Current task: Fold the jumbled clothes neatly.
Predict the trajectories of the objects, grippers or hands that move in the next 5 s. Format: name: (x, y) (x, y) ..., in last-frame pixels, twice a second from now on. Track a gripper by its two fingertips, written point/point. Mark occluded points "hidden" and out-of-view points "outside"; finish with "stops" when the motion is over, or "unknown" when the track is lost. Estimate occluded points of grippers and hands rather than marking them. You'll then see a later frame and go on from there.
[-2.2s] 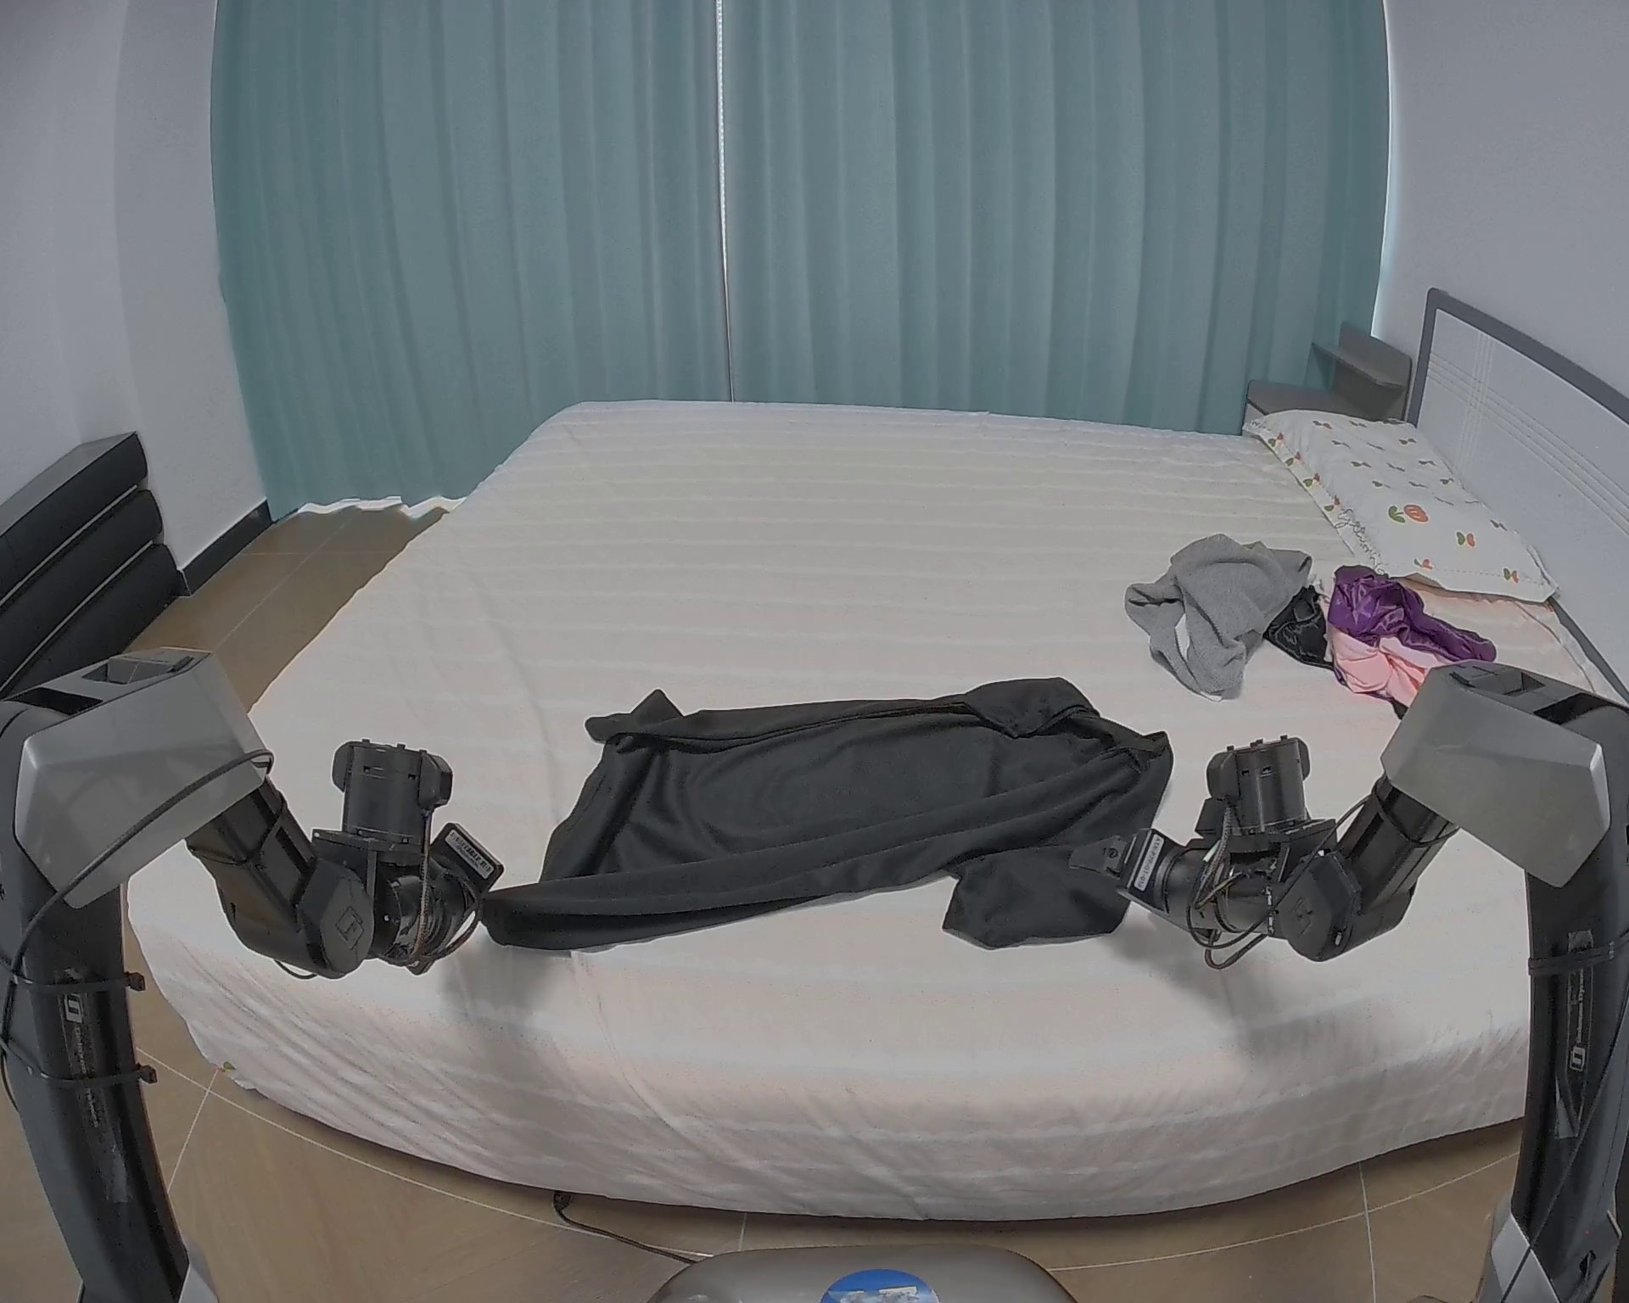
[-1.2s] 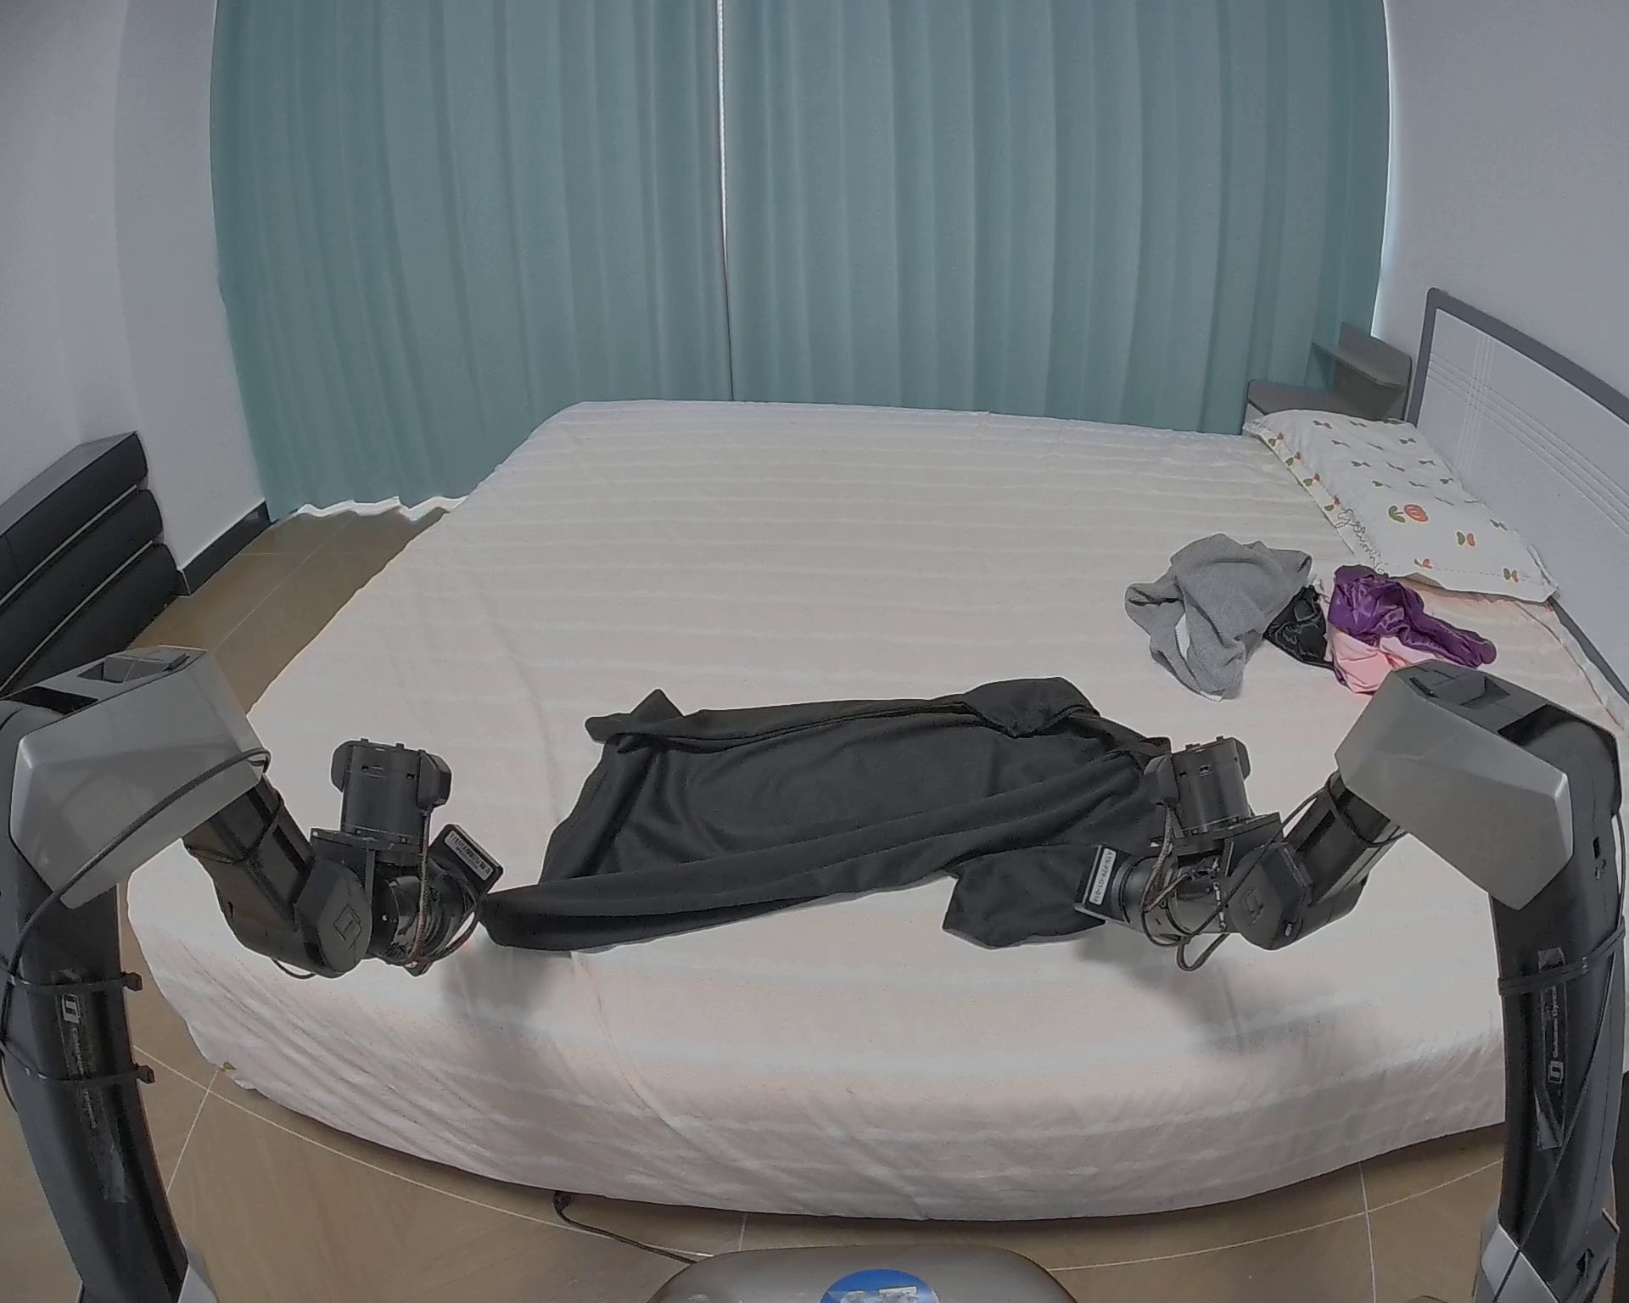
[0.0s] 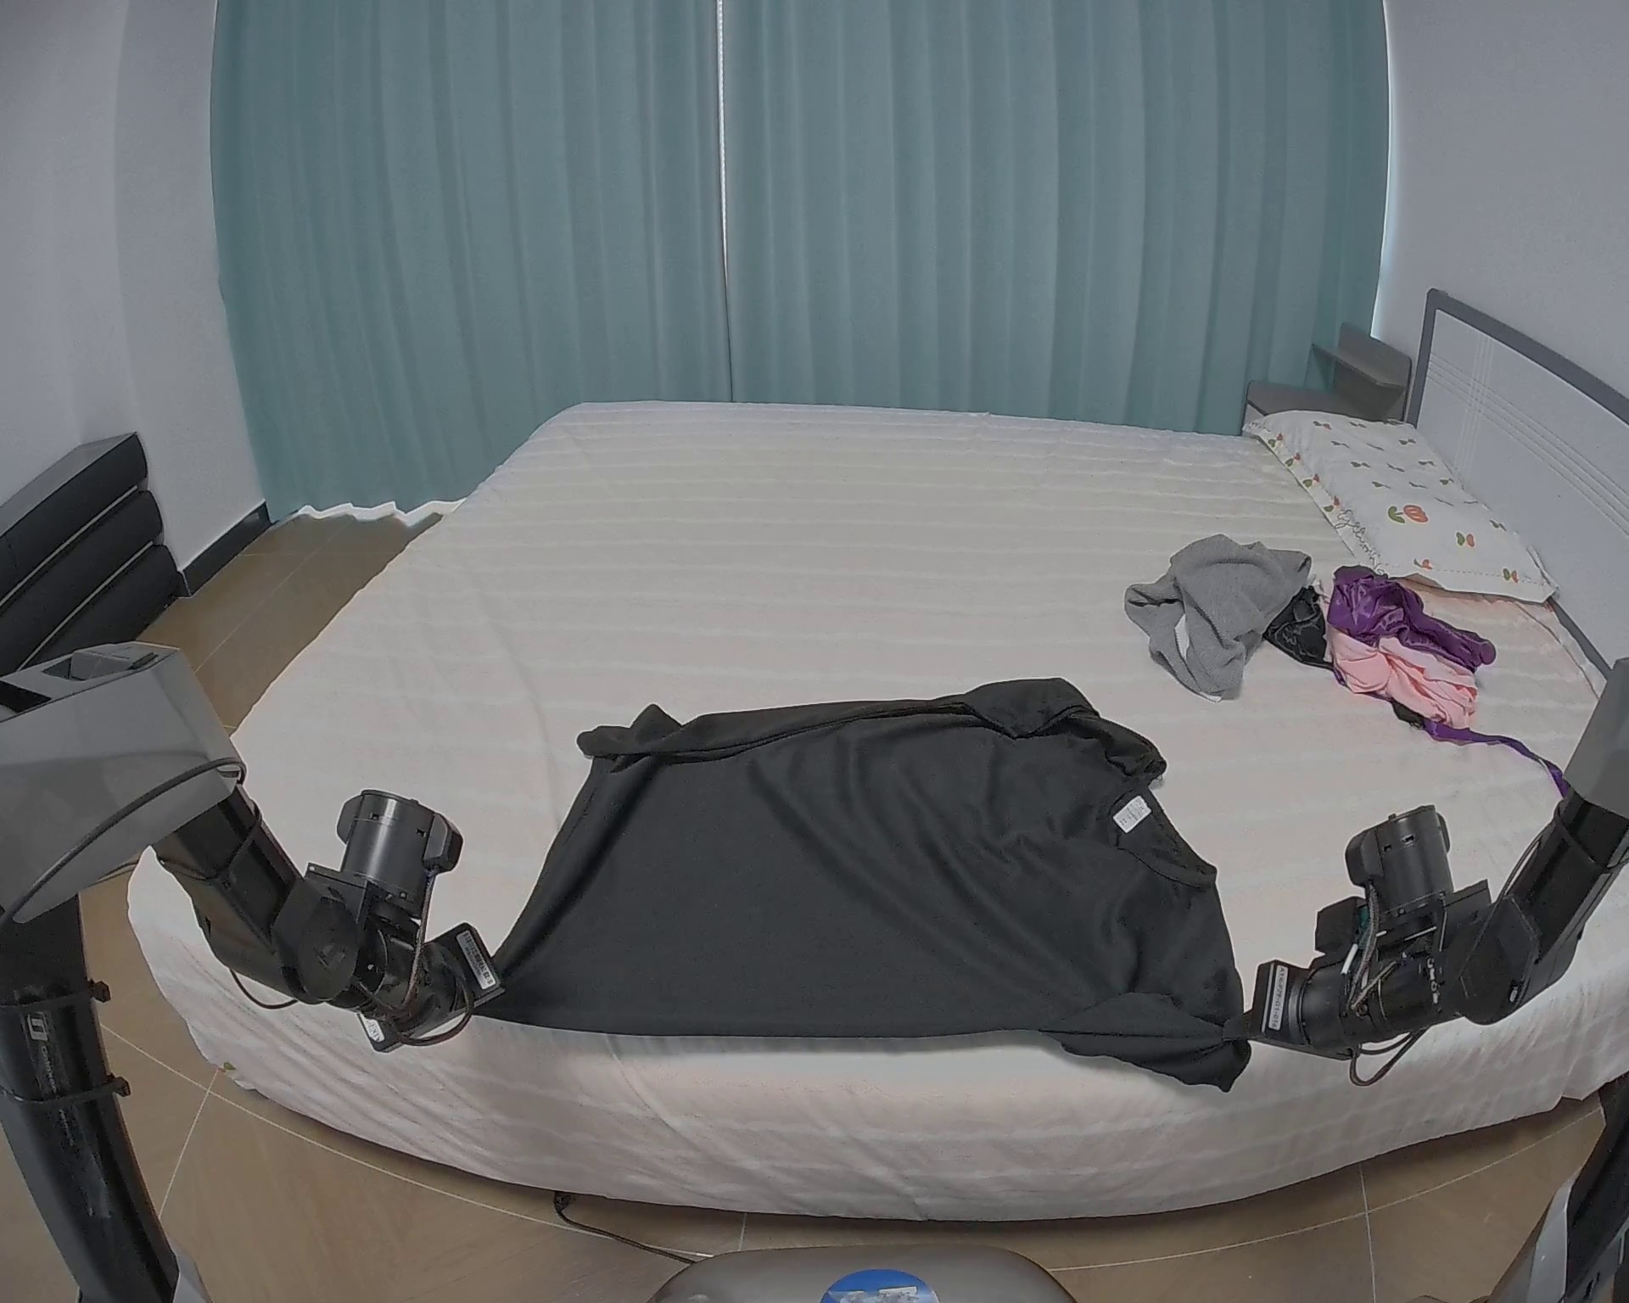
black T-shirt: (886, 886) (886, 905) (886, 921) (887, 921) (888, 921) (887, 923) (886, 926) (886, 926) (889, 927) (907, 945) (919, 970)
robot's left gripper: (458, 1004)/(464, 1001) (442, 1013)/(448, 1011) (454, 1046)/(460, 1045) (456, 1053)/(462, 1051) (455, 1068)/(461, 1067) (459, 1079)/(465, 1078) (422, 1075)/(521, 1048) (420, 1032)/(525, 984) (429, 996)/(526, 932) (438, 992)/(532, 923) (452, 997)/(548, 927)
robot's right gripper: (1230, 1032)/(1235, 1033) (1253, 1064)/(1258, 1064) (1187, 1066)/(1259, 1063) (1170, 988)/(1257, 997) (1232, 1002)/(1238, 1003) (1262, 1004)/(1266, 1005) (1183, 930)/(1268, 958) (1128, 829)/(1192, 910) (1135, 825)/(1193, 910) stops

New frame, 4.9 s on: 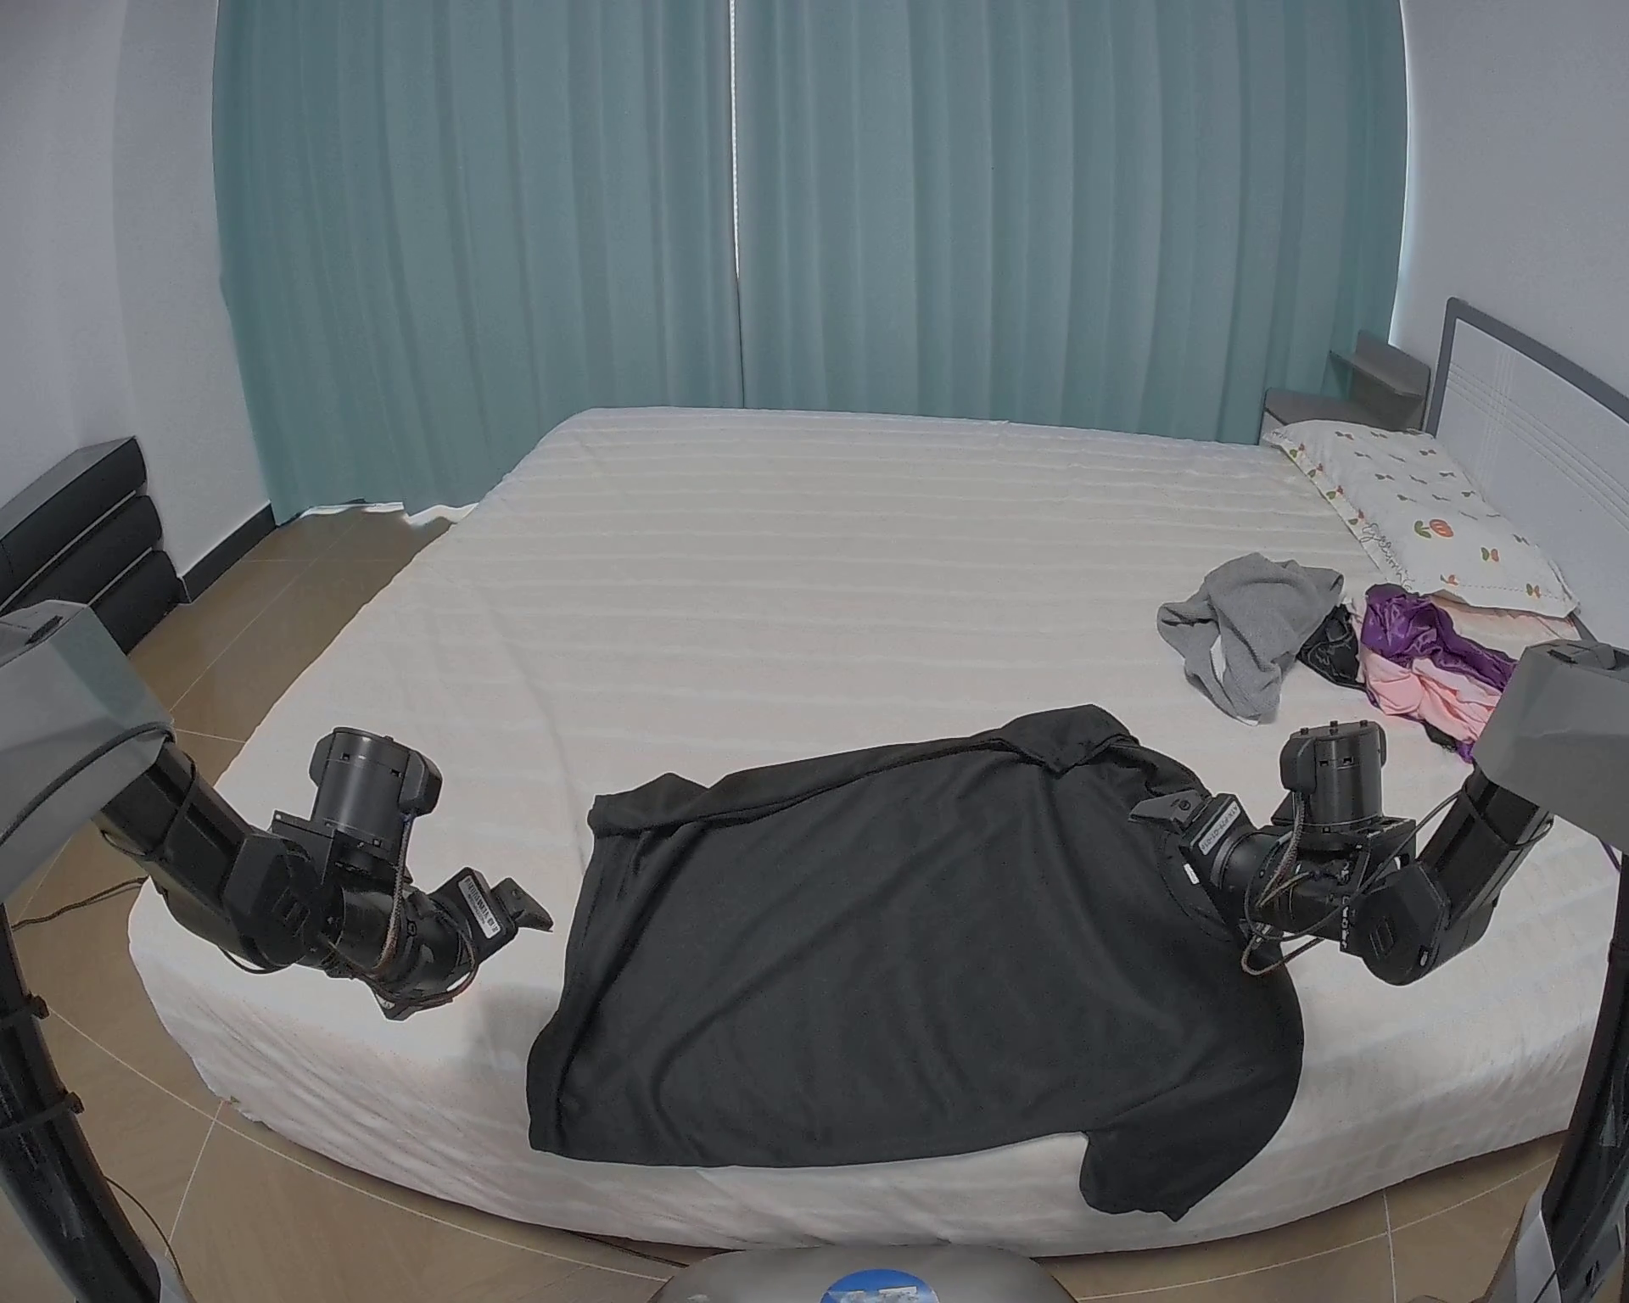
black T-shirt: (921, 967) (908, 982) (894, 996) (883, 1014) (883, 1038) (883, 1038) (882, 1037) (873, 1031) (865, 1024) stops
robot's left gripper: (449, 995)/(546, 927) (467, 1000)/(560, 925) (470, 1000)/(564, 926) (467, 989)/(560, 914) (487, 961)/(576, 886) (530, 874)/(610, 801) (517, 910)/(596, 844) (549, 851)/(553, 847) (520, 755)/(523, 751) (514, 736)/(516, 731) (511, 744)/(514, 739)
robot's right gripper: (1140, 817)/(1196, 902) (1140, 817)/(1196, 902) (1141, 819)/(1197, 904) (1141, 821)/(1197, 906) (1139, 826)/(1196, 911) (1138, 834)/(1196, 918) (1132, 848)/(1191, 929) (1131, 850)/(1190, 931) (1114, 811)/(1173, 892) (1074, 749)/(1140, 825) (1042, 751)/(1107, 822)

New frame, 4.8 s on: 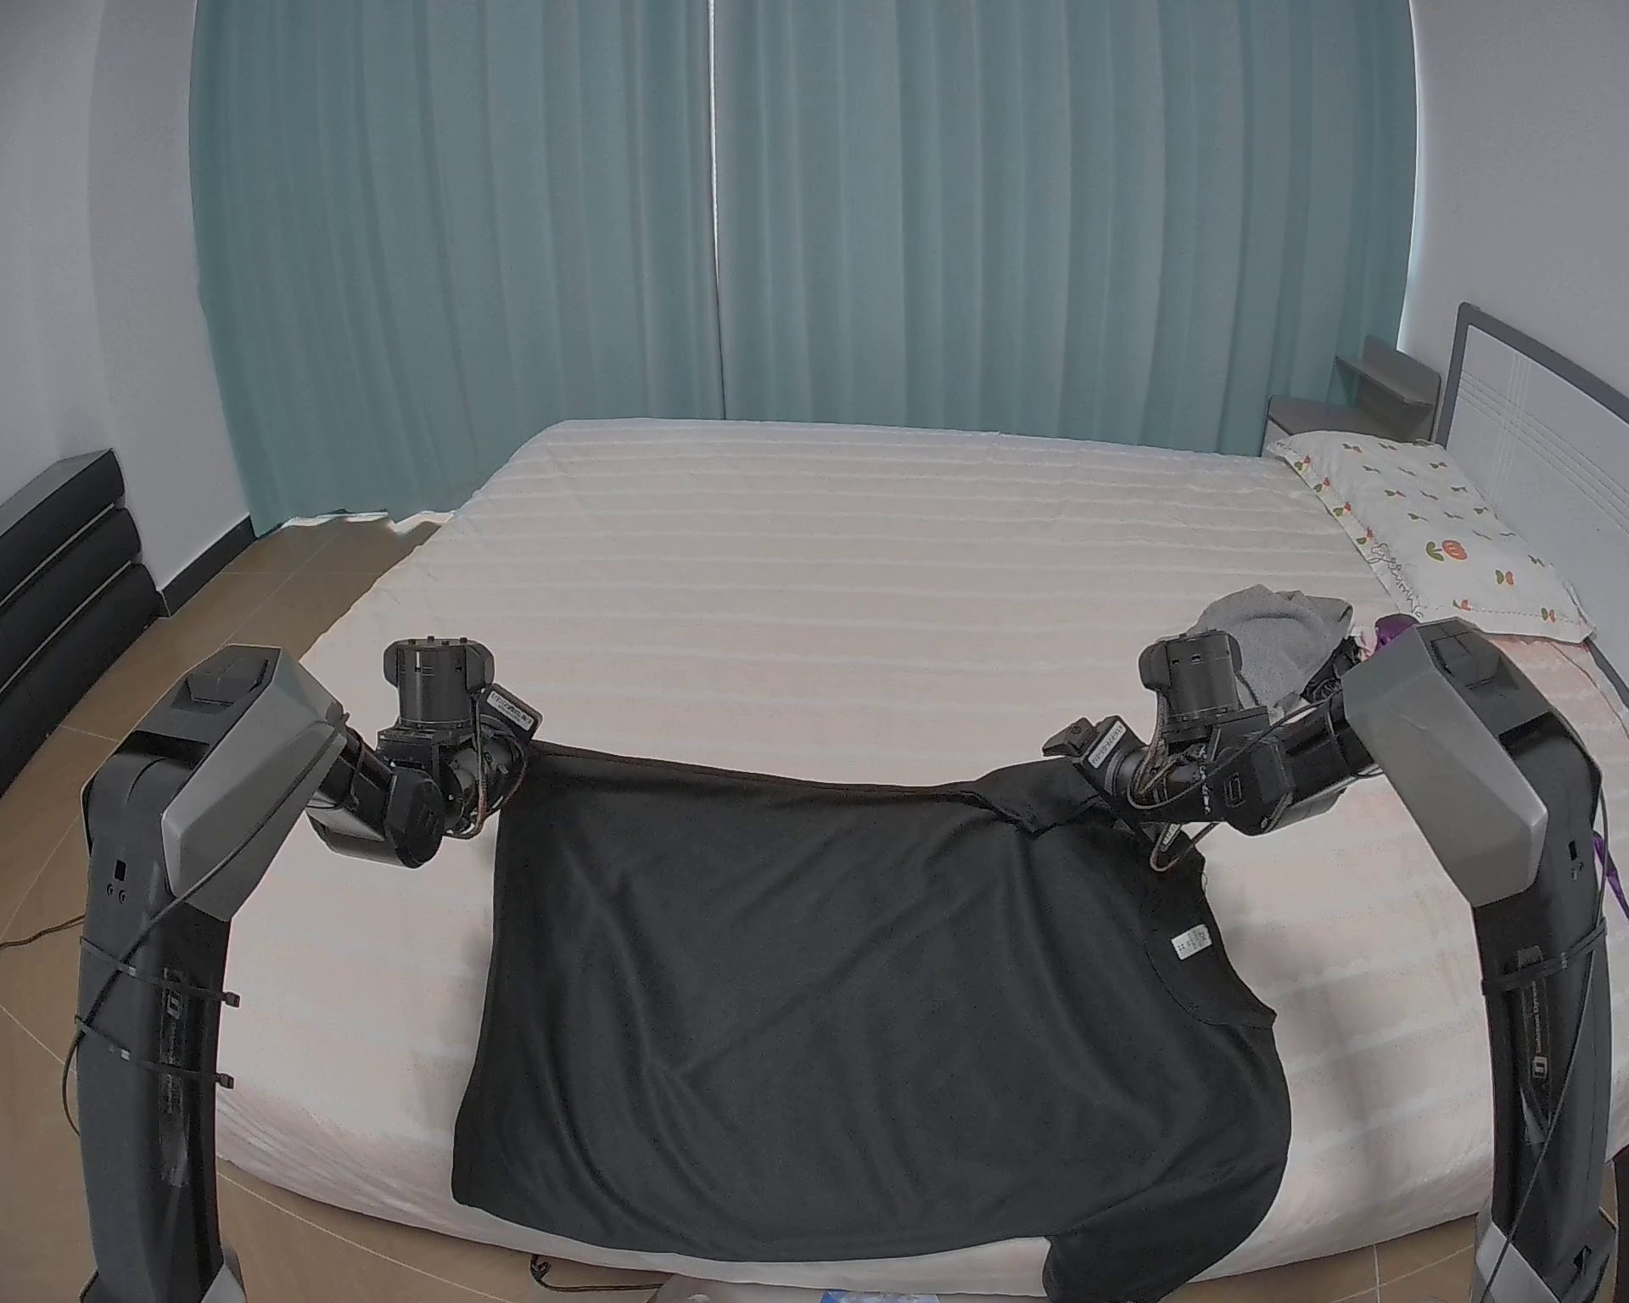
black T-shirt: (863, 1018) (863, 1018) (858, 1000) (858, 977) (861, 983) (868, 993) stops
robot's left gripper: (512, 741)/(514, 736) (510, 750)/(513, 745) (510, 721)/(512, 717) (515, 692)/(518, 687) (519, 706)/(522, 701) (513, 765)/(561, 703) (504, 784)/(553, 709) (496, 806)/(541, 724) stops
robot's right gripper: (1051, 753)/(1119, 825) (1064, 762)/(1083, 784) (1116, 741)/(1120, 746) (1132, 706)/(1135, 710) (1135, 712)/(1139, 716) (1104, 731)/(1145, 778) (1130, 686)/(1185, 754) (1128, 787)/(1193, 841) (1154, 826)/(1177, 845) (1183, 807)/(1187, 810) (1146, 766)/(1210, 814)

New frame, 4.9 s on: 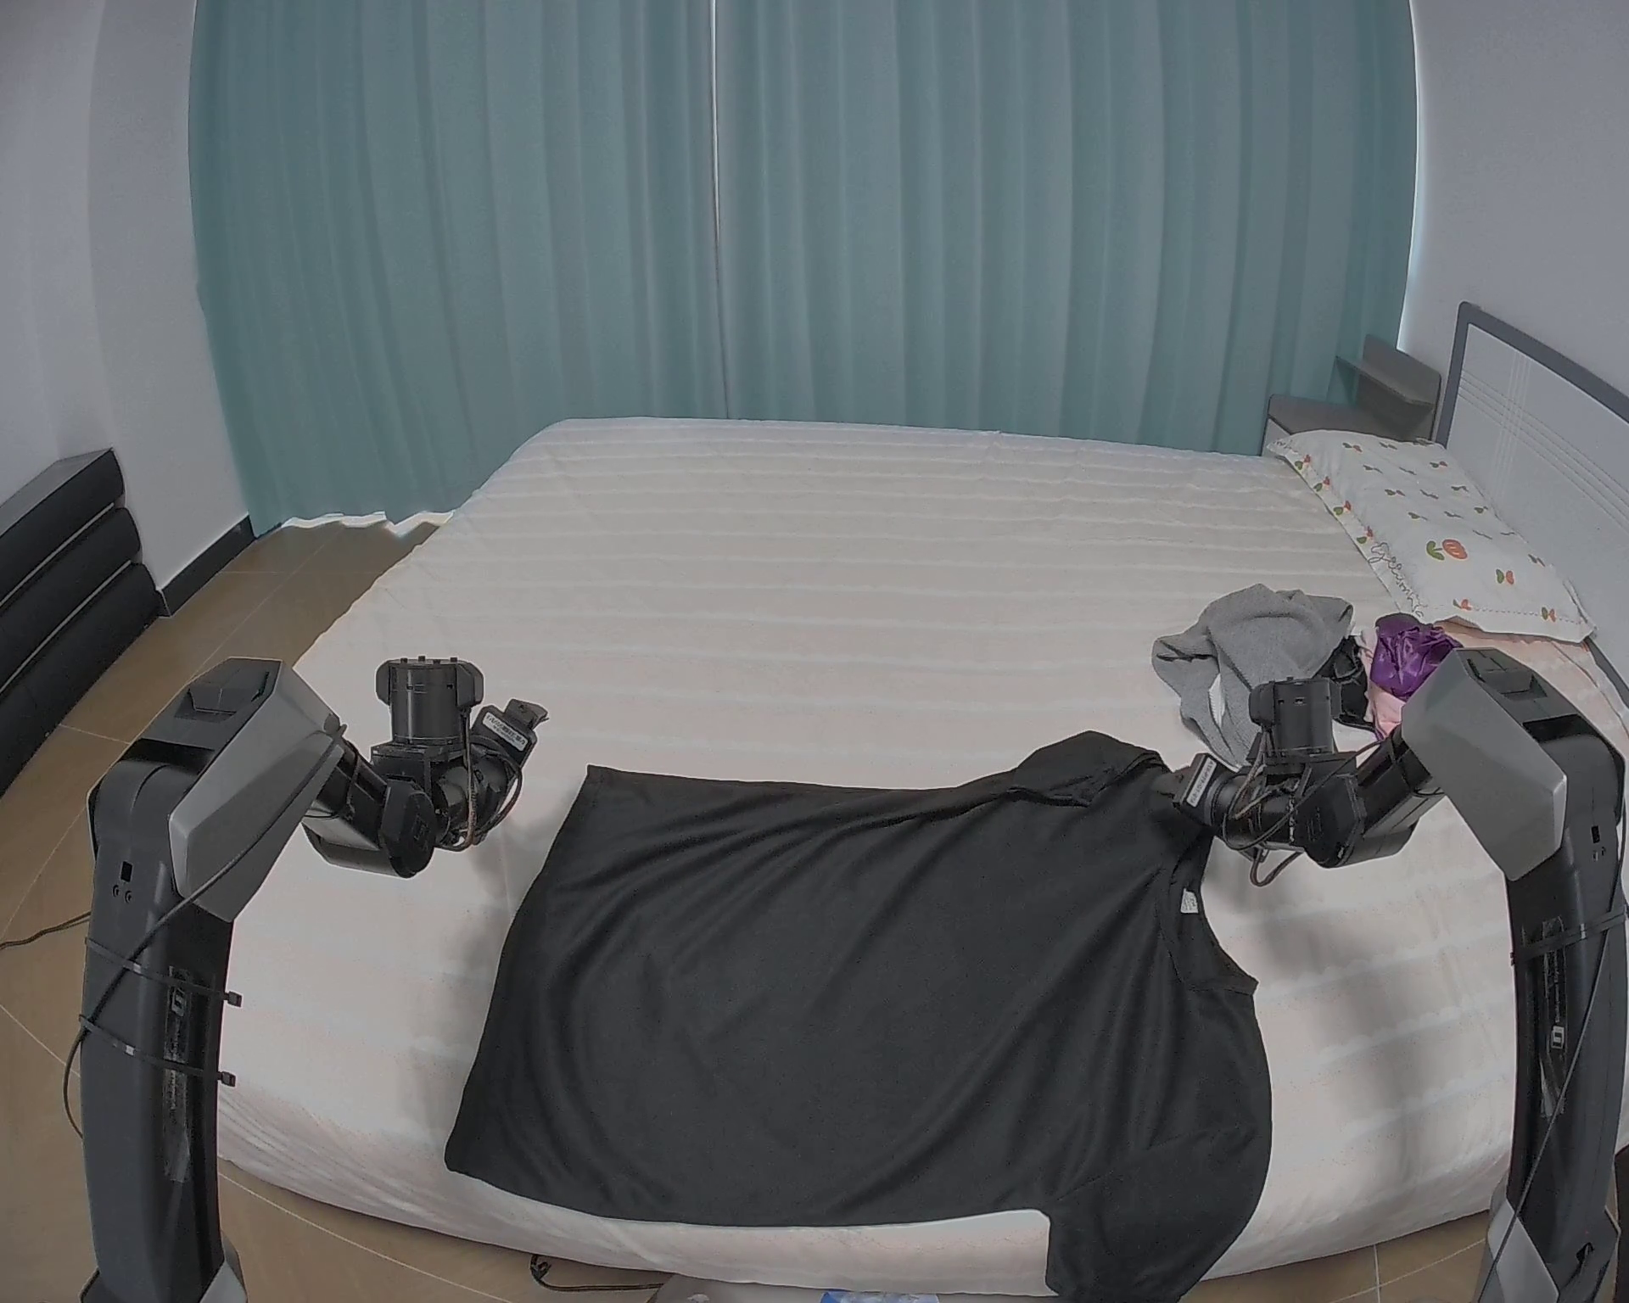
robot's right gripper: (1160, 792)/(1208, 826) (1097, 713)/(1166, 773) (1154, 741)/(1223, 799) (1146, 778)/(1224, 822) (1149, 788)/(1224, 835) (1169, 779)/(1241, 833) (1107, 722)/(1171, 792) (1040, 743)/(1103, 809) (1043, 679)/(1095, 745) (1079, 614)/(1136, 669) (1116, 686)/(1177, 740)

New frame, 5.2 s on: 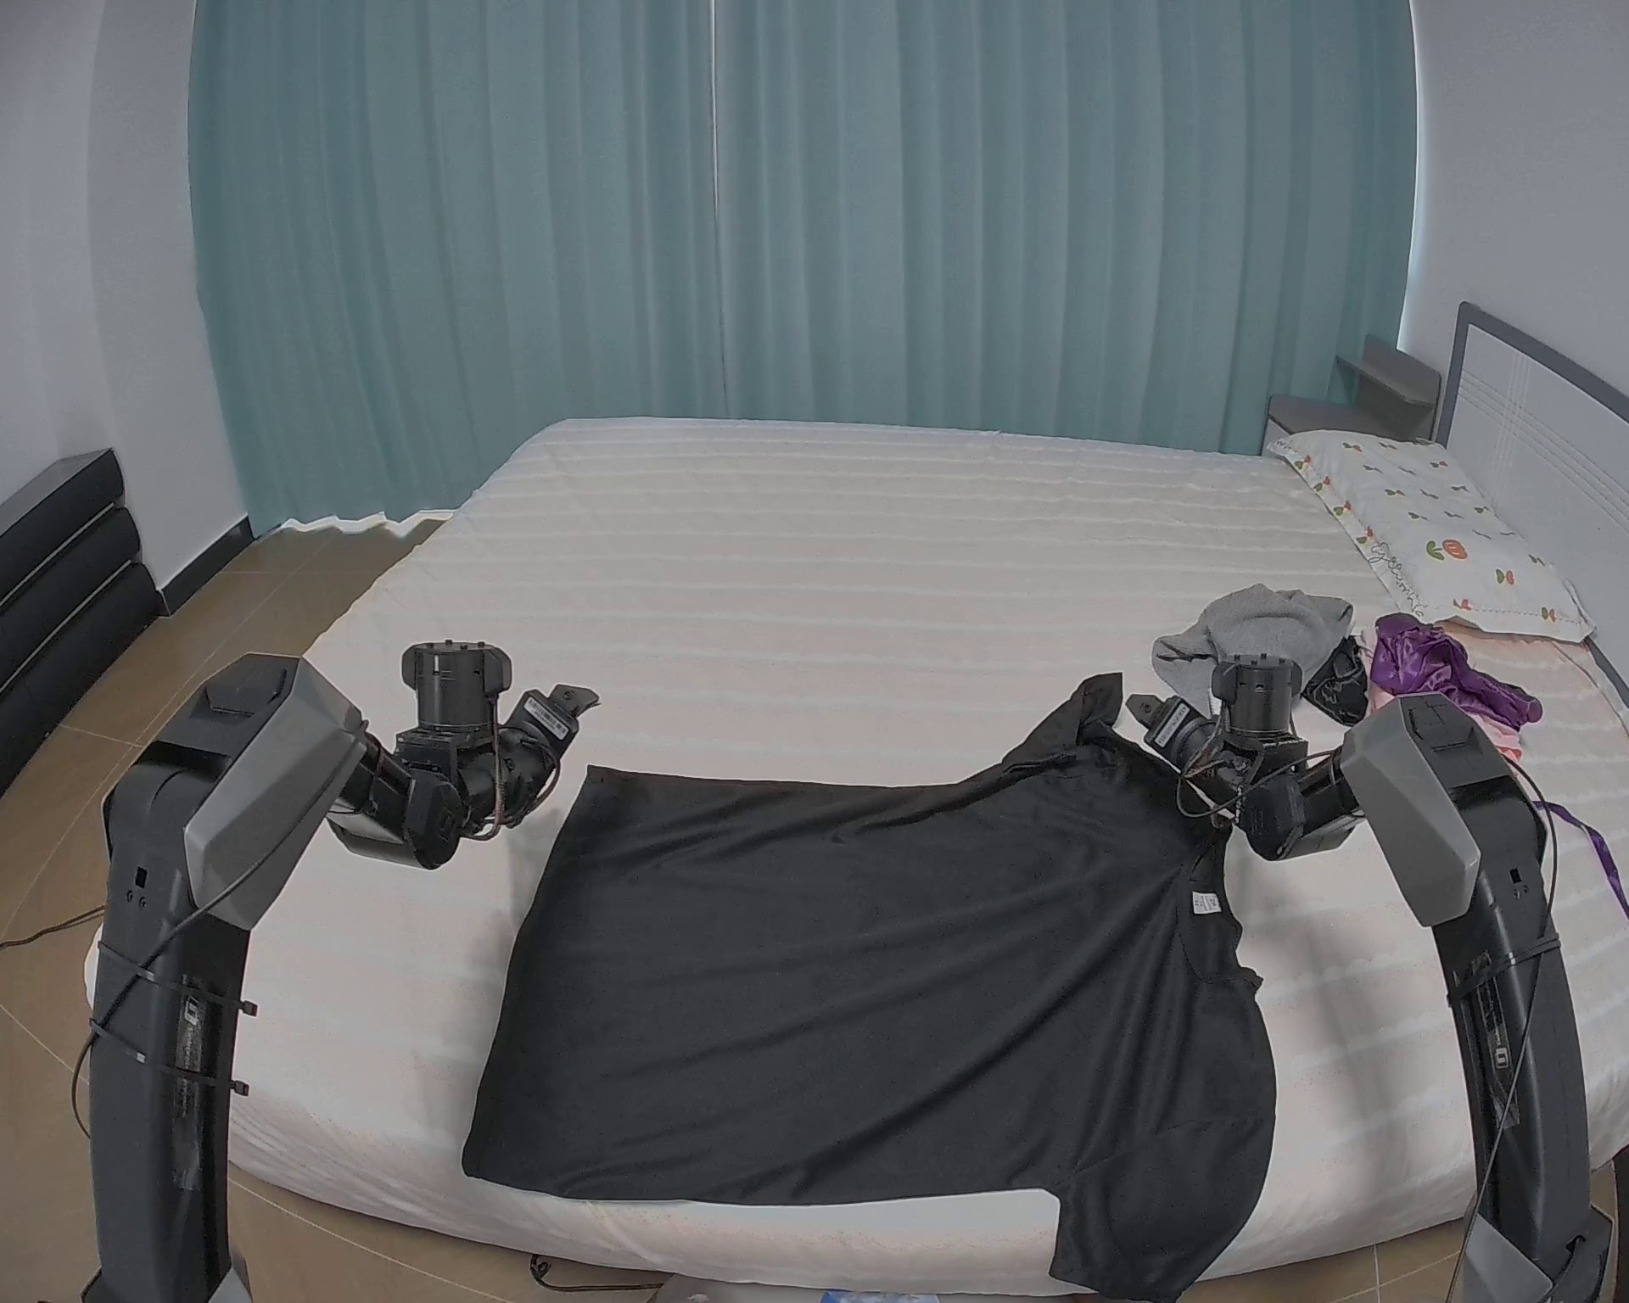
robot's left gripper: (540, 782)/(591, 703) (565, 799)/(627, 732) (573, 822)/(634, 769) (573, 776)/(577, 772) (559, 769)/(563, 765) (537, 757)/(541, 753) (535, 752)/(538, 748) (533, 752)/(537, 748) (517, 774)/(555, 734) (494, 809)/(555, 738) (473, 906)/(535, 822)
robot's right gripper: (1136, 706)/(1198, 758) (1146, 718)/(1209, 769) (1138, 723)/(1200, 773) (1133, 734)/(1197, 782) (1117, 732)/(1183, 775) (1115, 744)/(1182, 784) (1142, 772)/(1149, 776) (1170, 743)/(1173, 746) (1139, 738)/(1191, 770) (1157, 765)/(1224, 811) (1206, 857)/(1273, 915)

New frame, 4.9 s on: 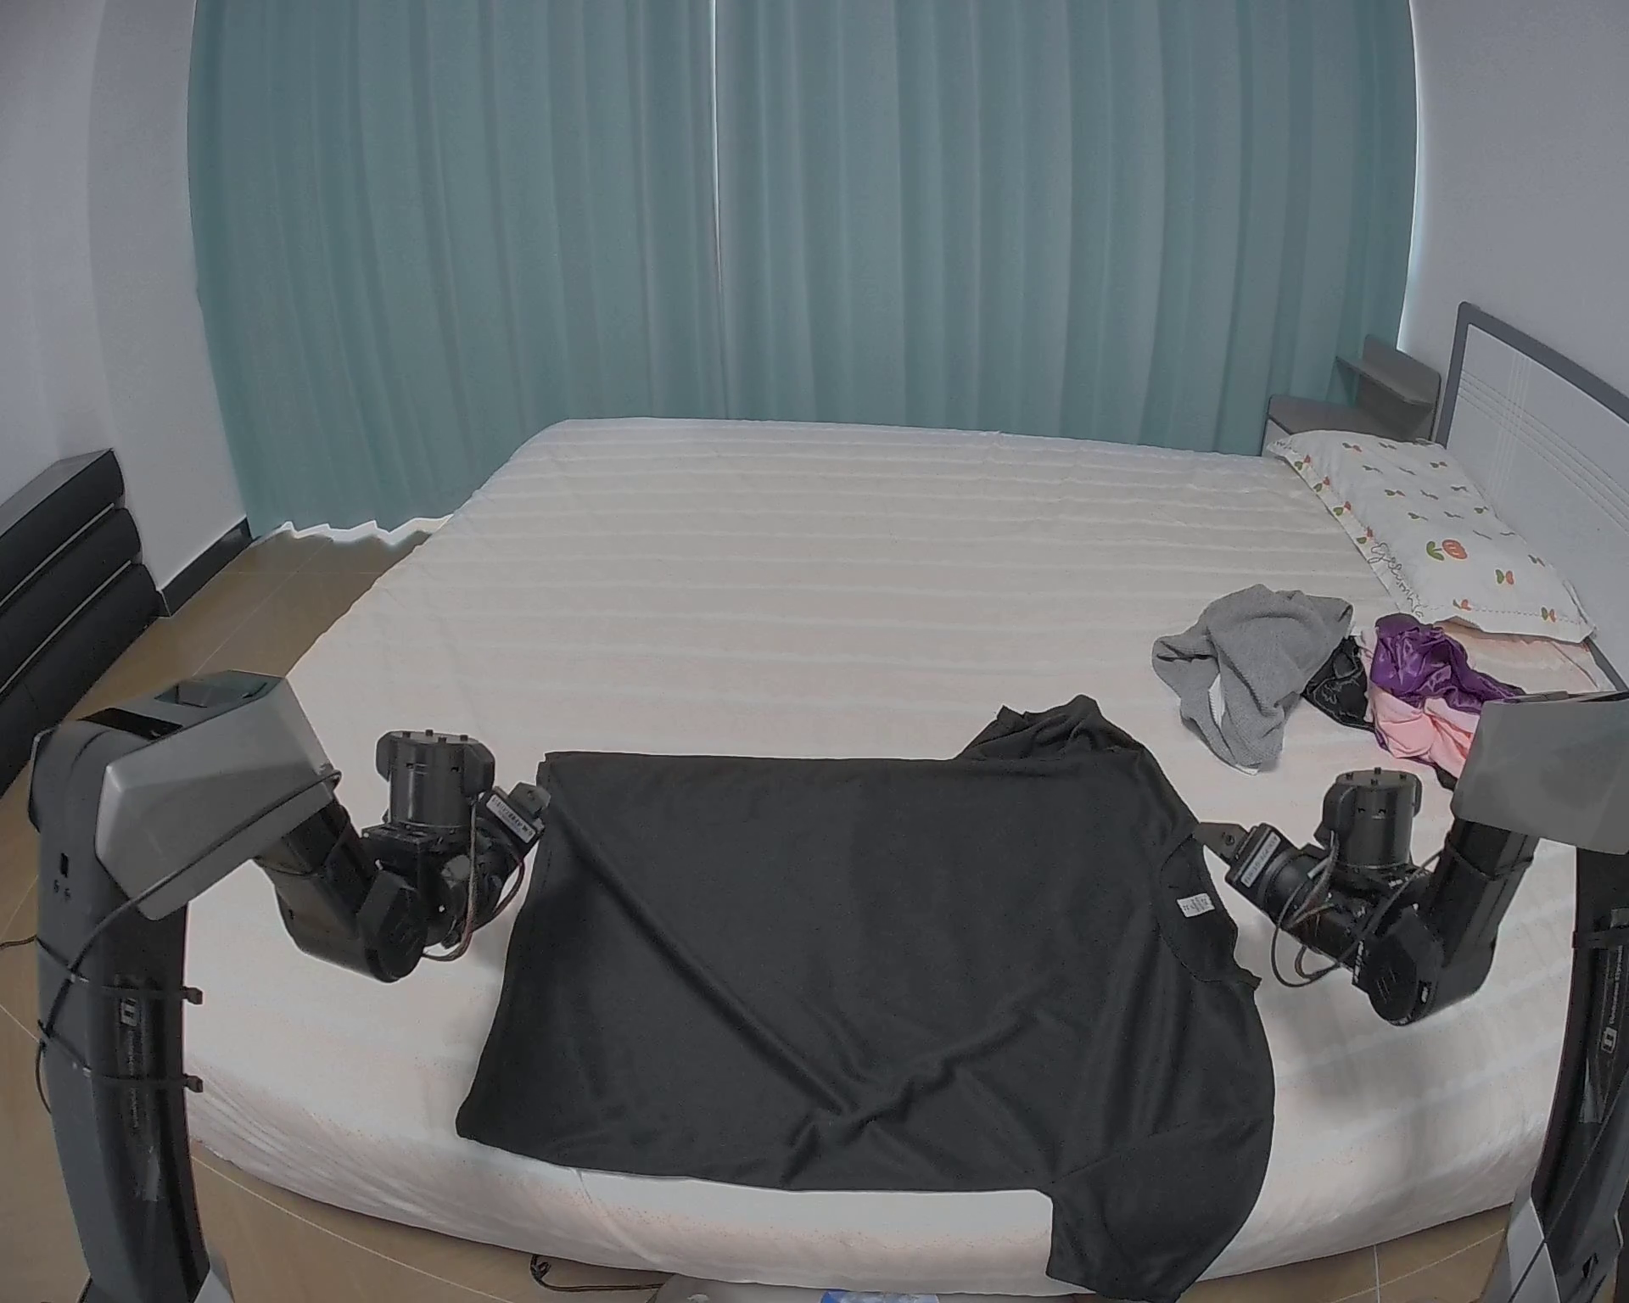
black T-shirt: (878, 964) (878, 964) (884, 925) (886, 896) (854, 891) (832, 896) stops
robot's left gripper: (477, 879)/(540, 799) (467, 992)/(525, 897) (477, 1045)/(543, 954) (486, 1049)/(552, 957) (485, 1044)/(550, 952) (426, 1053)/(498, 976) (418, 1041)/(493, 974) (433, 1022)/(437, 1019) (415, 1033)/(419, 1029) stops
robot's right gripper: (1200, 831)/(1266, 887) (1211, 912)/(1270, 980) (1200, 953)/(1253, 1022) (1199, 962)/(1253, 1030) (1201, 961)/(1254, 1029) (1198, 963)/(1251, 1031) (1195, 966)/(1249, 1034) (1193, 968)/(1248, 1036) (1179, 986)/(1239, 1045) (1130, 1015)/(1202, 1059) (1123, 990)/(1200, 1033)

